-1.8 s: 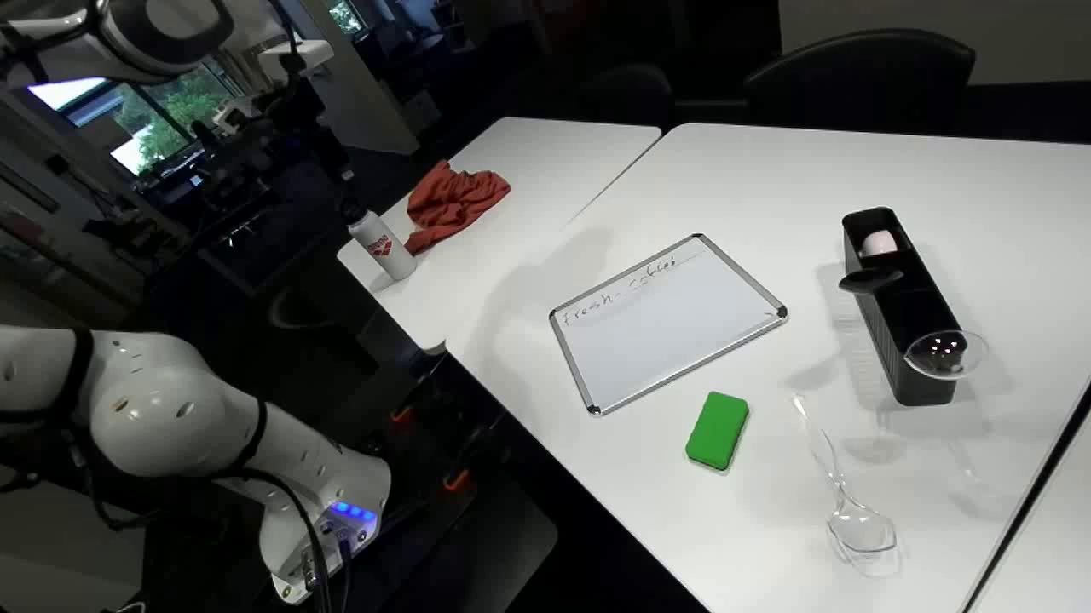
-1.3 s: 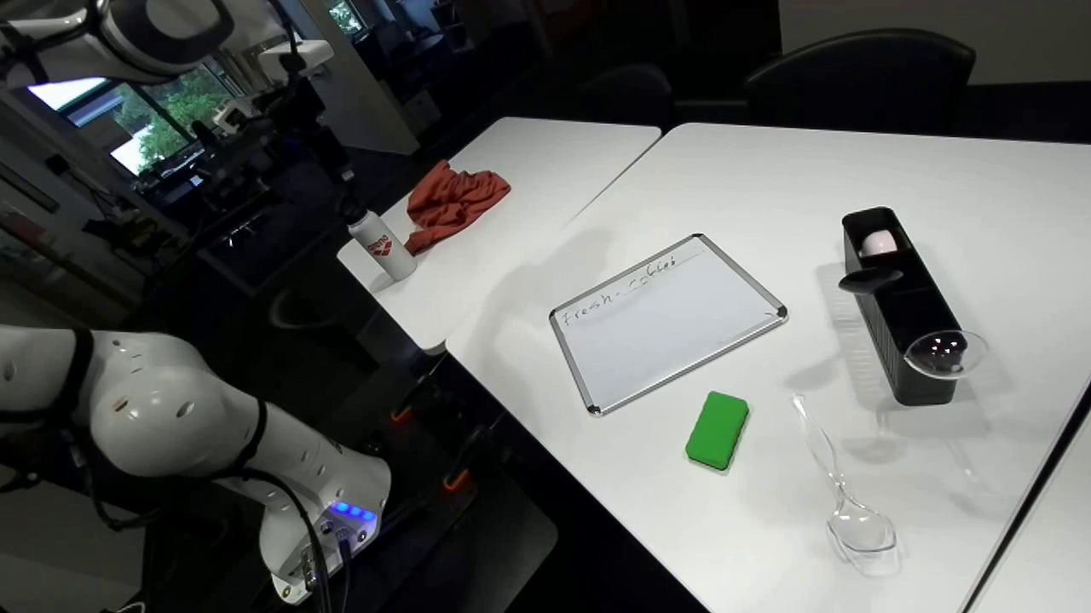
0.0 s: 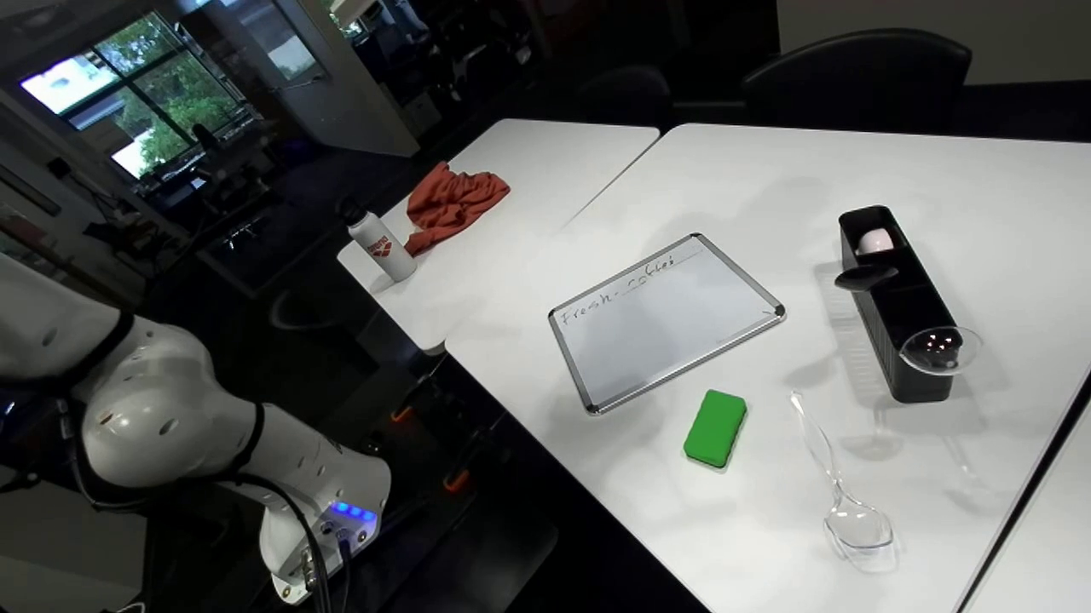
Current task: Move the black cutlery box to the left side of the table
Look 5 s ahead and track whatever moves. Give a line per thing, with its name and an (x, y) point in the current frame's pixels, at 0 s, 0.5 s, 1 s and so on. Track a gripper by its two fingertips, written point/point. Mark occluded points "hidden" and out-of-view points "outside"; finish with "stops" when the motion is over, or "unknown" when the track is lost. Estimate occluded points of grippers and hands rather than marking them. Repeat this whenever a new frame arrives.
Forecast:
gripper: (532, 83)/(482, 111) (536, 80)/(486, 109) (649, 106)/(591, 143) (752, 187)/(683, 216) (761, 200)/(691, 227) (791, 220)/(721, 241) (843, 233)/(771, 254) (876, 247)/(802, 267) (867, 260)/(796, 276) (866, 273)/(796, 286) (855, 285)/(821, 290)

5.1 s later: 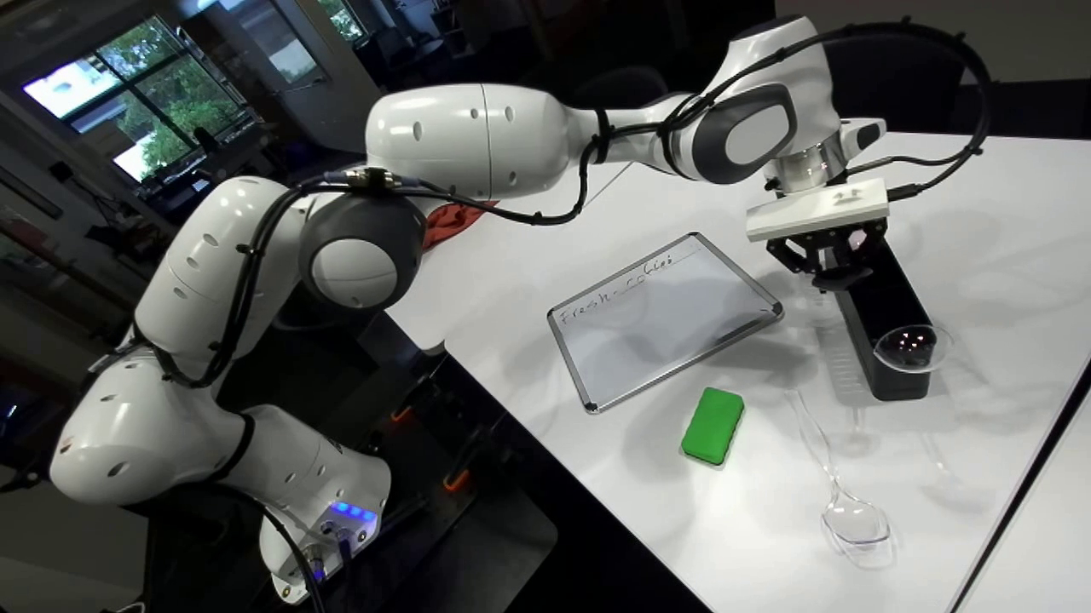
black cutlery box: (878, 306) (866, 307) (864, 288) (855, 253) (846, 218) (815, 214) (777, 219) (740, 233) (697, 214) (651, 177) (599, 170)
gripper: (853, 285)/(825, 289) (842, 286)/(839, 287) (840, 268)/(836, 269) (830, 231)/(826, 232) (818, 202)/(814, 203) (786, 198)/(782, 199) (745, 204)/(742, 206) (696, 221)/(693, 223) (687, 214)/(684, 216) (633, 164)/(631, 166) (582, 168)/(581, 170)

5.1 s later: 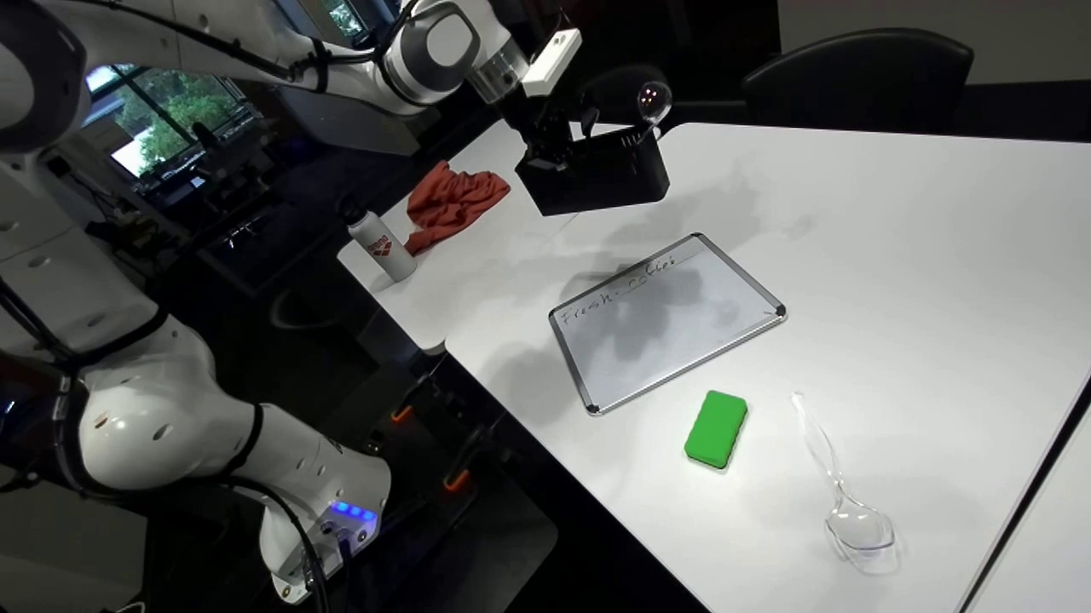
black cutlery box: (592, 172) (569, 191) (559, 199) (556, 203) (558, 211) (560, 217) (561, 222) stops
gripper: (576, 172)/(575, 174) (550, 197)/(550, 198) (549, 200)/(549, 202) (546, 198)/(547, 199) (551, 207)/(552, 208) (557, 216)/(557, 217) (560, 221)/(561, 222) (562, 227)/(563, 227) (561, 221)/(566, 226) (546, 203)/(561, 217) (529, 169)/(546, 186)

